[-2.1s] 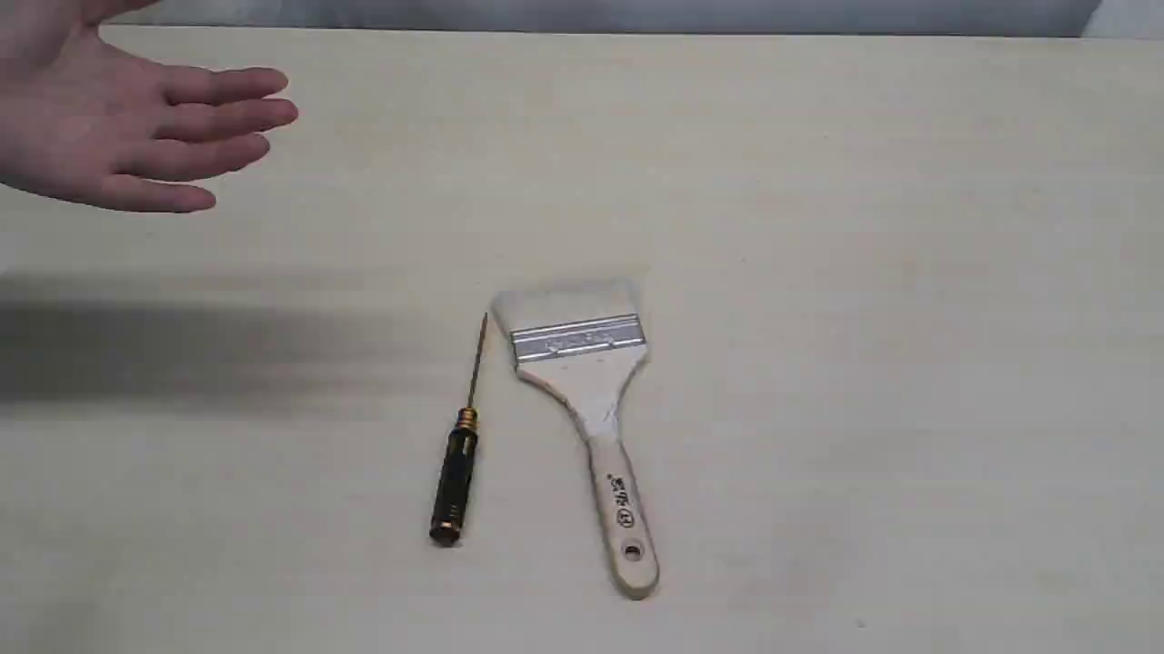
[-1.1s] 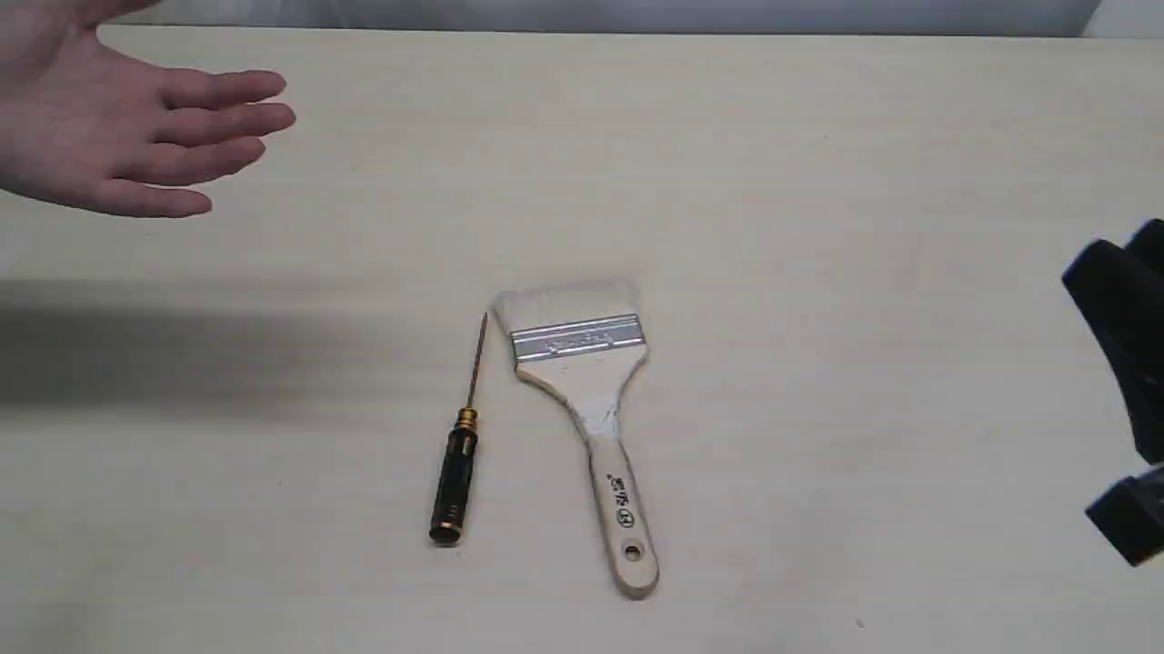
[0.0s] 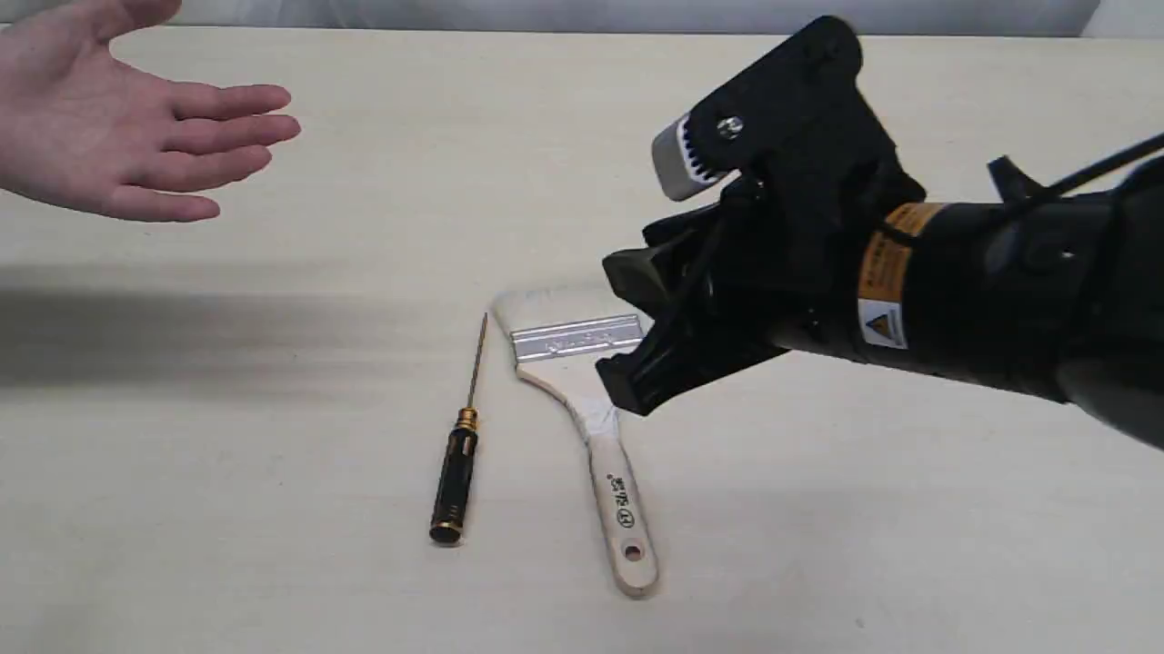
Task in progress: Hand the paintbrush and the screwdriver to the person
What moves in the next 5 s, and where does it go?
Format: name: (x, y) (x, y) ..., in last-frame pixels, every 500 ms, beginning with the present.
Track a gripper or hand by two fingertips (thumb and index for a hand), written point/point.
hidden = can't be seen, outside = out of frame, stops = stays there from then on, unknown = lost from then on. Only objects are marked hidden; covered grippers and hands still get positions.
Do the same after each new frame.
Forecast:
wooden-handled paintbrush: (589, 414) (589, 414) (589, 414) (589, 414) (589, 414) (589, 414) (586, 411) (589, 405) (588, 407) (582, 405) (579, 371)
black robot gripper: (607, 265)/(649, 231) (600, 293)/(643, 265) (586, 326)/(639, 302) (566, 376)/(638, 356) (567, 430)/(645, 401) (567, 438)/(645, 409) (577, 458)/(649, 429) (587, 448)/(648, 424) (582, 443)/(641, 422) (588, 440)/(630, 424) (589, 411)/(631, 394)
person's hand: (180, 4)/(291, 96) (183, 3)/(298, 86) (180, 0)/(306, 69) (187, 0)/(306, 85) (187, 0)/(306, 90) (189, 0)/(306, 90) (200, 2)/(306, 102) (199, 9)/(304, 110) (196, 16)/(299, 126) (200, 25)/(301, 135) (201, 36)/(301, 145)

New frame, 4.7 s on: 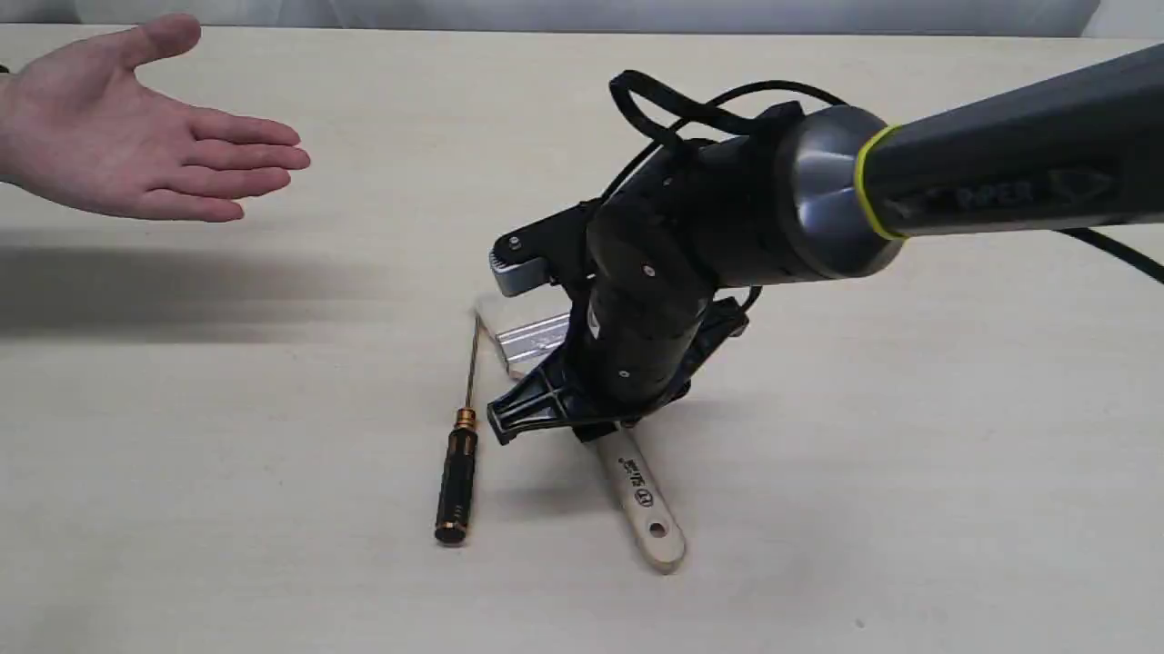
wooden-handled paintbrush: (582, 401) (577, 351) (536, 285) (396, 210) (273, 180) (224, 191) (219, 181) hidden hidden hidden hidden
black robot gripper: (589, 438)/(631, 421) (589, 392)/(631, 376) (564, 336)/(606, 318) (437, 268)/(479, 249) (318, 241)/(362, 221) (270, 255)/(315, 232) (279, 243)/(342, 210) (344, 240)/(417, 199) (411, 267)/(482, 223) (404, 340)/(477, 302) (409, 394)/(483, 358)
person's hand: (200, 27)/(300, 136) (202, 42)/(302, 151) (213, 78)/(307, 193) (213, 109)/(318, 205) (212, 136)/(324, 214) (215, 130)/(330, 211) (236, 95)/(337, 196) outside outside outside outside

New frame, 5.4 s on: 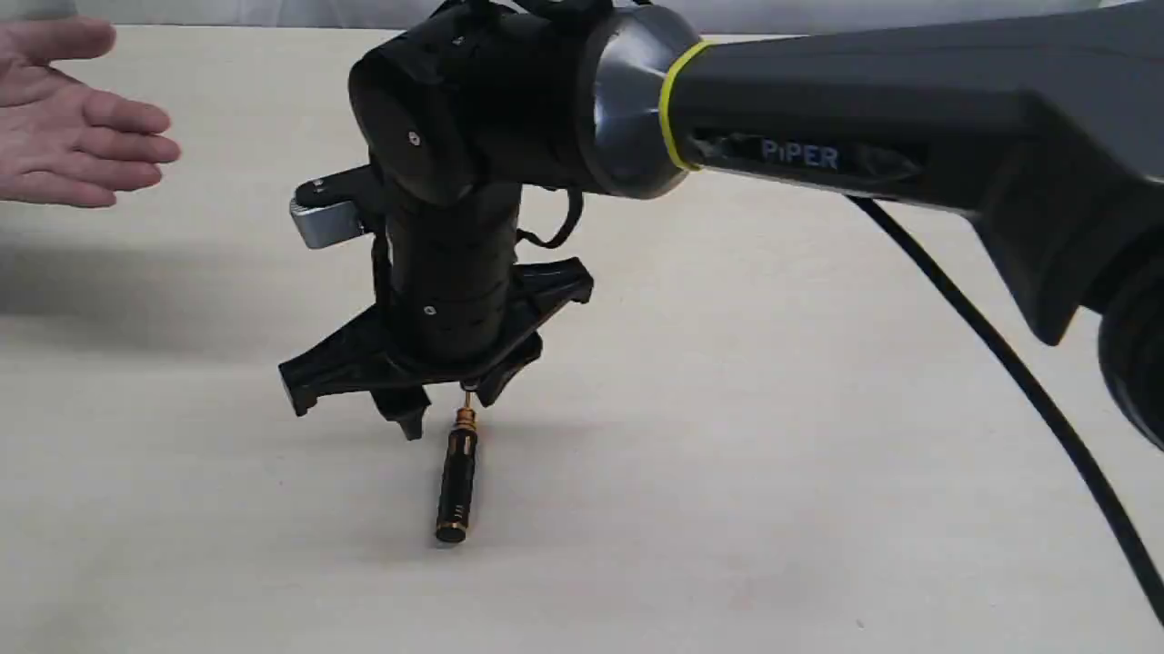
black and gold screwdriver: (462, 447) (462, 447) (463, 444) (464, 441) (363, 449) (233, 276) (213, 205) (219, 227) (193, 211) hidden hidden
black robot gripper: (413, 438)/(487, 403) (418, 470)/(491, 438) (436, 471)/(491, 446) (455, 472)/(491, 454) (356, 487)/(396, 462) (226, 319)/(271, 293) (209, 250)/(253, 226) (217, 271)/(275, 244) (195, 222)/(269, 196) outside outside
person's hand: (115, 35)/(171, 120) (209, 11)/(287, 105) (226, 25)/(306, 120) (242, 40)/(326, 134) (261, 89)/(347, 173) (294, 144)/(373, 227) (304, 148)/(384, 235) (282, 136)/(357, 214) (236, 122)/(311, 202) outside outside

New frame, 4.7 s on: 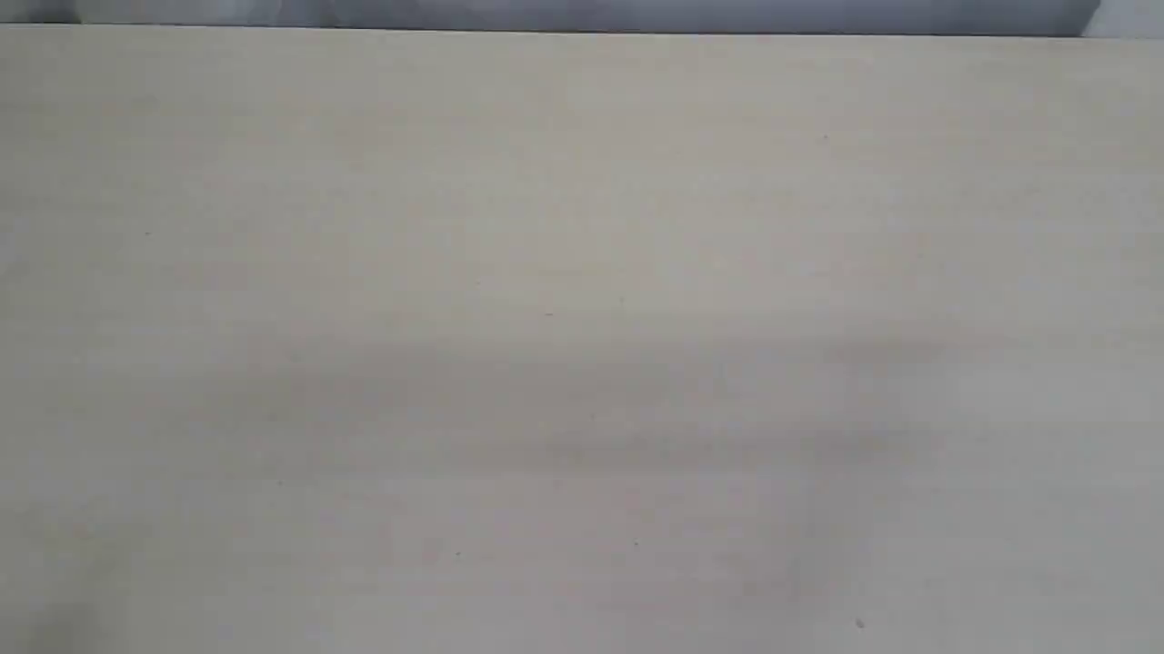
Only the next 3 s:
black robot gripper: outside (957, 64)/(1024, 4) (1055, 260)/(1066, 142) (1049, 300)/(1055, 225) stops

